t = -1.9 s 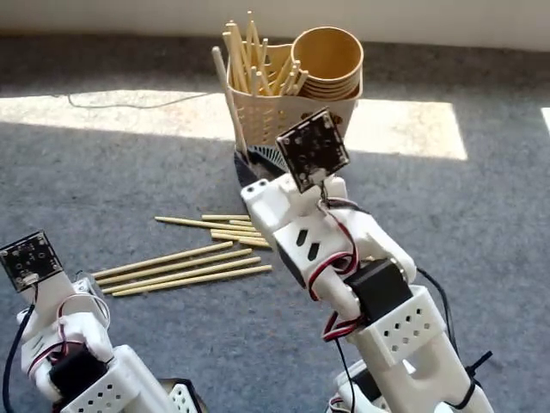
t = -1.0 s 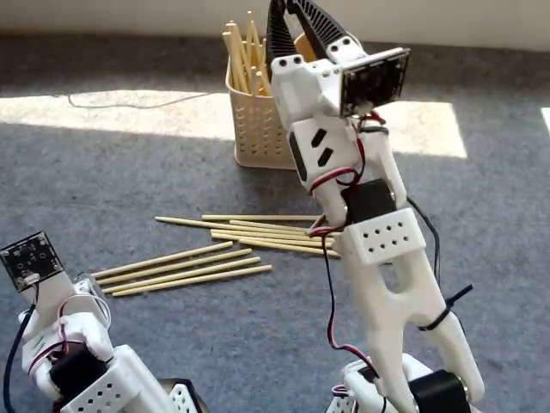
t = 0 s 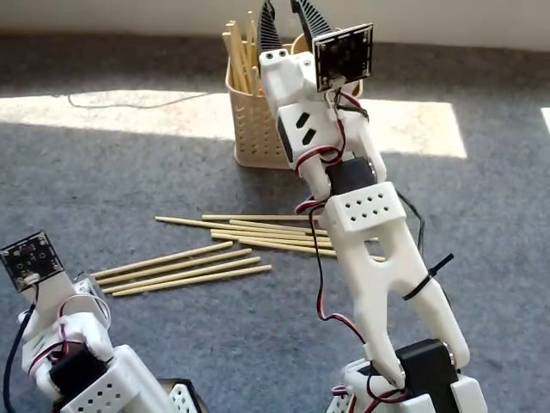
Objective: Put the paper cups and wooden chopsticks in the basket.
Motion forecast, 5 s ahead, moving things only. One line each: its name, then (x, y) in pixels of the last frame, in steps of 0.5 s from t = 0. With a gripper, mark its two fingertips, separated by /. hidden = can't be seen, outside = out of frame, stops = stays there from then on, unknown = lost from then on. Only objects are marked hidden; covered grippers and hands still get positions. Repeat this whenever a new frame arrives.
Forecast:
left gripper: (62, 291)/(72, 287) (62, 291)/(72, 287) (63, 291)/(73, 288) (64, 289)/(75, 287) (81, 278)/(94, 281) (121, 259)/(135, 272) (140, 251)/(154, 268) (155, 247)/(168, 266) (165, 246)/(179, 266) (171, 249)/(183, 268) (176, 252)/(187, 271)
right gripper: (266, 1)/(293, 0) (280, 50)/(307, 46) (299, 162)/(326, 155) (314, 229)/(332, 224) (326, 241)/(333, 239) (329, 240)/(336, 238) stops

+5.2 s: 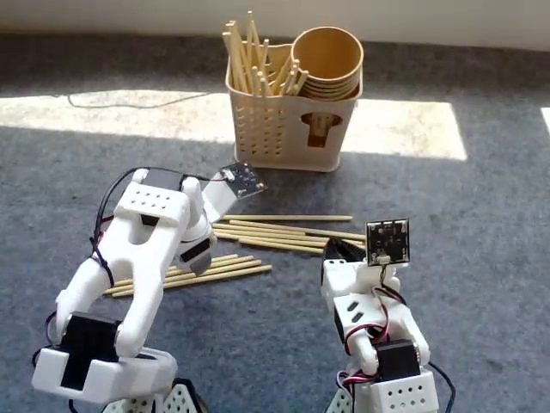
wooden chopstick: (165, 272) (169, 268) (172, 262) (175, 256) hidden hidden (229, 53) (237, 61) (245, 68) (253, 76) (251, 76)
wooden chopstick: (177, 274) (178, 269) (177, 262) (179, 257) hidden hidden (232, 53) (241, 61) (250, 68) (260, 76) (259, 76)
left gripper: (178, 254)/(188, 272) (183, 258)/(189, 268) (186, 251)/(189, 256) (188, 242)/(193, 247) (186, 208)/(191, 212) (194, 113)/(200, 116) (228, 2)/(239, 3) (233, 19)/(250, 21) (239, 36)/(262, 39) (245, 53)/(273, 57) (226, 75)/(264, 84)

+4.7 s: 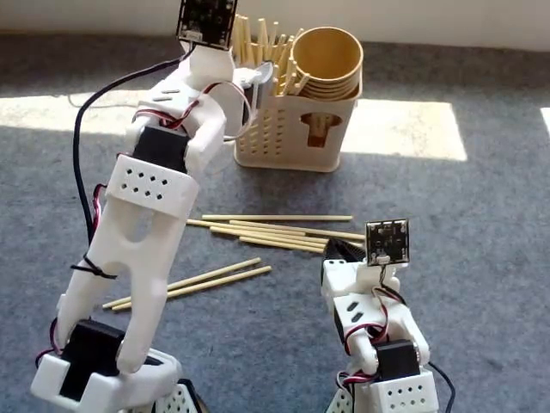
left gripper: (235, 58)/(270, 62) (219, 86)/(260, 98) (179, 114)/(222, 121) (116, 185)/(156, 189) (105, 244)/(137, 244) (109, 263)/(136, 260) stops
right gripper: (330, 240)/(337, 238) (330, 240)/(337, 238) (328, 247)/(335, 245) (324, 250)/(331, 249) (324, 257)/(331, 256) (318, 249)/(324, 248) (293, 244)/(300, 241) (262, 252)/(271, 244) (251, 243)/(266, 226) (256, 244)/(272, 225) (260, 240)/(274, 225)

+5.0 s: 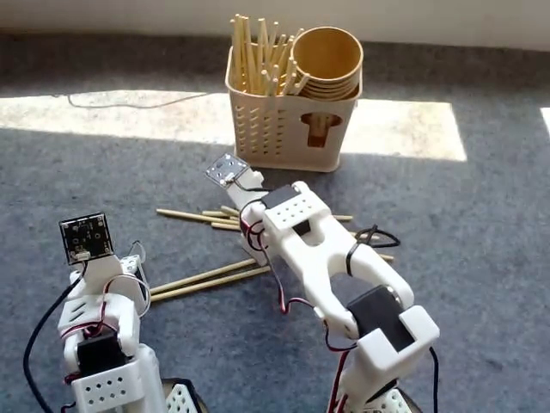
wooden chopstick: (316, 246) (294, 267) (295, 259) (296, 252) (286, 174) (275, 79) (285, 28) (286, 28) (279, 54) (273, 76) (272, 79)
right gripper: (260, 240)/(274, 225) (263, 240)/(269, 235) (274, 227)/(280, 223) (285, 214)/(292, 211) (286, 133)/(295, 132) (288, 34)/(298, 35) (300, 5)/(311, 5) (302, 3)/(319, 1) (296, 7)/(323, 2) (290, 29)/(325, 22) (282, 119)/(315, 113)

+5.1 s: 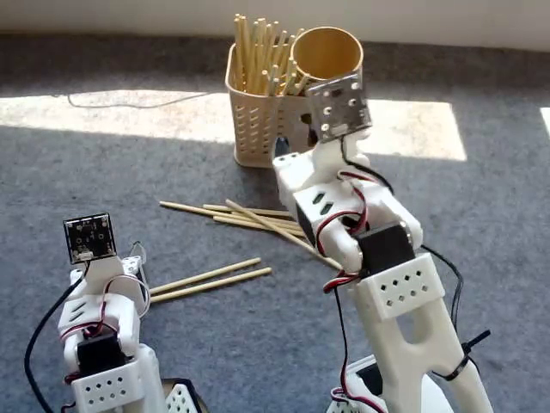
wooden chopstick: (292, 240) (292, 240) (292, 240) (289, 244) (280, 254) (278, 252) (270, 235) (256, 192) (255, 122) (275, 39) (287, 42)
right gripper: (281, 138)/(313, 131) (256, 217)/(280, 201) (252, 221)/(273, 205) (249, 225)/(265, 210) (250, 227)/(258, 219) (252, 219)/(258, 214) (253, 192)/(261, 189) (250, 148)/(260, 146) (260, 82)/(270, 81) (295, 0)/(304, 0) (293, 8)/(304, 7)

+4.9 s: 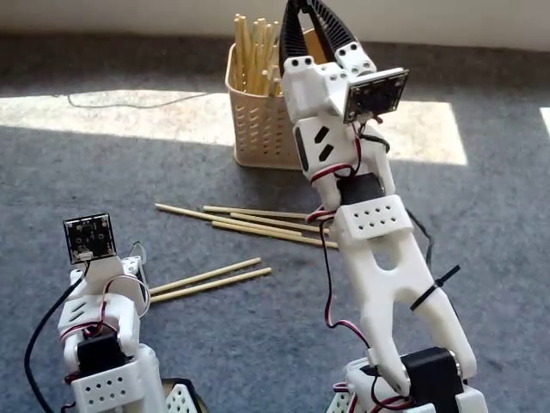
wooden chopstick: (288, 36) (282, 65) (282, 69) (278, 80) stops
right gripper: (294, 0)/(304, 0) (290, 38)/(301, 36) (275, 41)/(307, 28) (285, 25)/(297, 23) (266, 82)/(277, 79) (240, 159)/(254, 152) (220, 221)/(237, 210) (226, 230)/(243, 213) (238, 234)/(253, 217) (238, 234)/(251, 220) (238, 234)/(248, 223)

